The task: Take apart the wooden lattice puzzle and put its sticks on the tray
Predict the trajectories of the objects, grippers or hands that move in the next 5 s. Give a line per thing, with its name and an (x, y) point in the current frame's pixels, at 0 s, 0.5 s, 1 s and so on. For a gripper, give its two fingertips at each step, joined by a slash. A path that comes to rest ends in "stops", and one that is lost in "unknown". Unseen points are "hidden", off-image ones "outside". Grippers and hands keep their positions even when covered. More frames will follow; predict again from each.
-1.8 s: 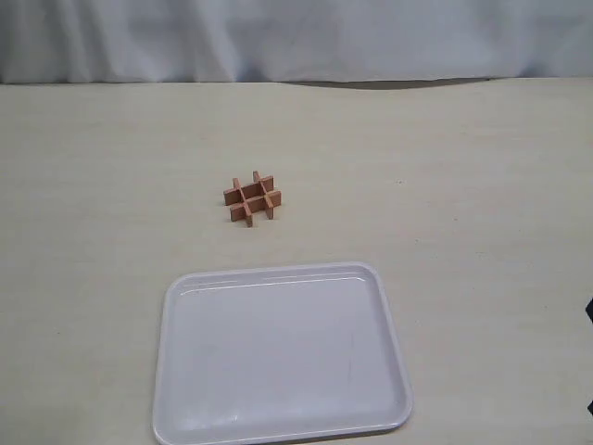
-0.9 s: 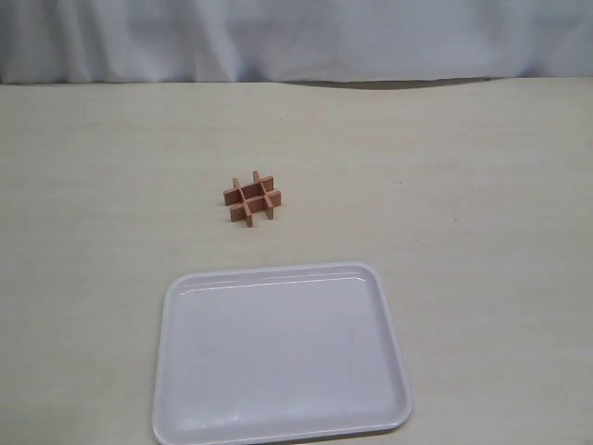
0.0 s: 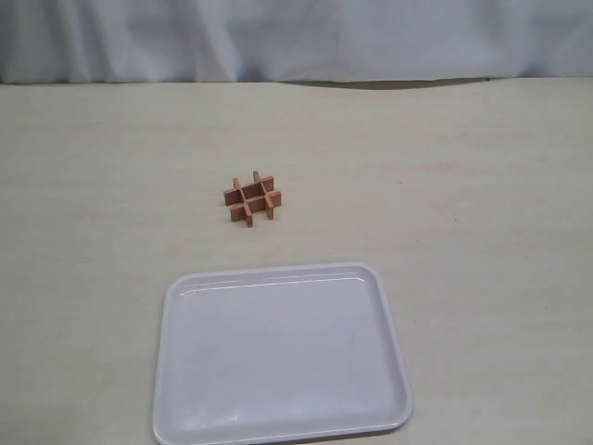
notched wooden stick: (263, 195) (263, 195) (263, 195) (262, 195) (262, 195) (253, 199) (233, 210) (198, 265) (193, 327) (240, 313) (248, 315)
robot's right gripper: outside (555, 83)/(560, 83) (303, 191)/(316, 183) (261, 217)/(291, 201) (261, 212)/(290, 200) (269, 206)/(274, 204) (262, 143)/(267, 140) (221, 323)/(224, 317) (211, 352)/(215, 347) (224, 307)/(256, 277) (210, 206)/(248, 183)

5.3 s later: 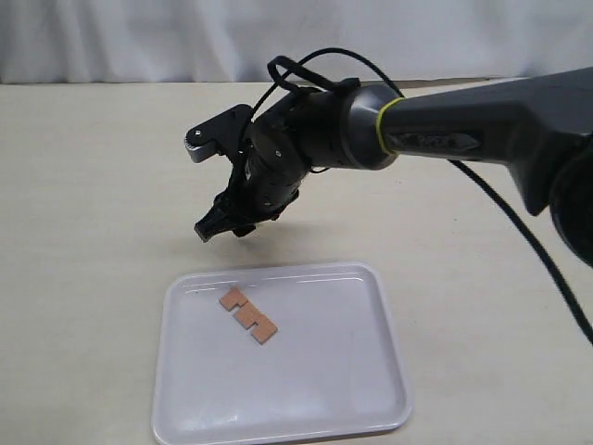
notched wooden stick: hidden (245, 200) (245, 200) (245, 196) (245, 174) (208, 228) (234, 340) (242, 341) stops
robot's right gripper: (231, 227)/(262, 206) (248, 224)/(273, 210) (245, 221)/(271, 207) (246, 221)/(260, 214) (252, 202)/(256, 200) (213, 286)/(217, 281) (224, 381)/(268, 331) (179, 211)/(237, 183) (224, 208)/(276, 176) (219, 210)/(283, 179) (232, 212)/(293, 185)

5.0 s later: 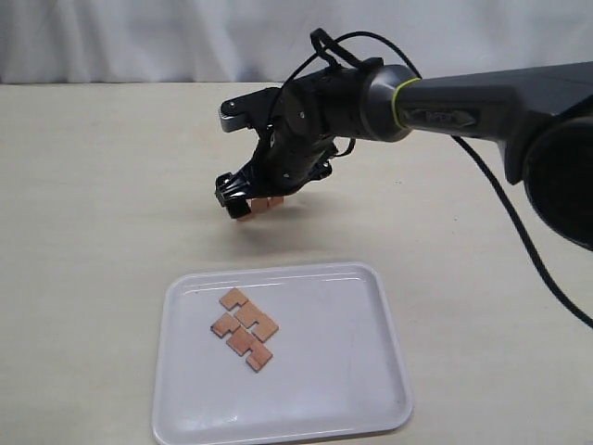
notched wooden stick: (259, 205) (259, 205) (259, 205) (259, 205) (254, 194) hidden hidden hidden hidden (297, 320) (297, 320)
robot's right gripper: (232, 212)/(293, 185) (229, 217)/(289, 190) (227, 214)/(288, 190) (233, 214)/(287, 196) (239, 201)/(288, 178) (288, 252)/(341, 226) (299, 273)/(351, 246) (258, 305)/(308, 265) (257, 322)/(319, 273) (235, 283)/(301, 235) (179, 236)/(244, 187)

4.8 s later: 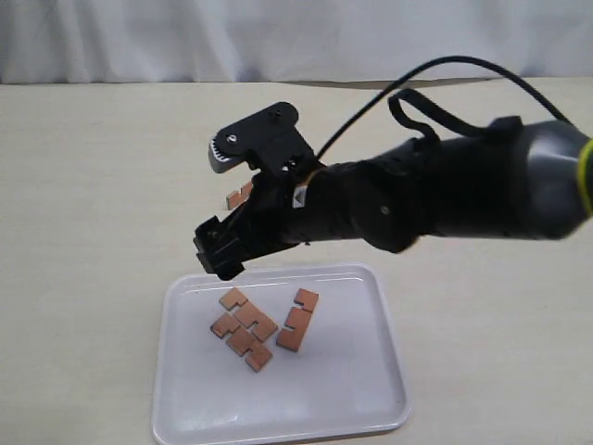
notched wooden stick: (246, 190) (246, 190) (243, 189) (242, 189) (240, 190) (228, 196) (264, 247) hidden (347, 329) stops
robot's right gripper: (202, 248)/(271, 203) (189, 200)/(249, 162) (211, 206)/(265, 176) (215, 199)/(267, 166) (208, 202)/(258, 169) (201, 208)/(242, 184) (223, 262)/(263, 220) (321, 342)/(354, 286) (309, 278)/(344, 236) (434, 218)/(438, 216) outside

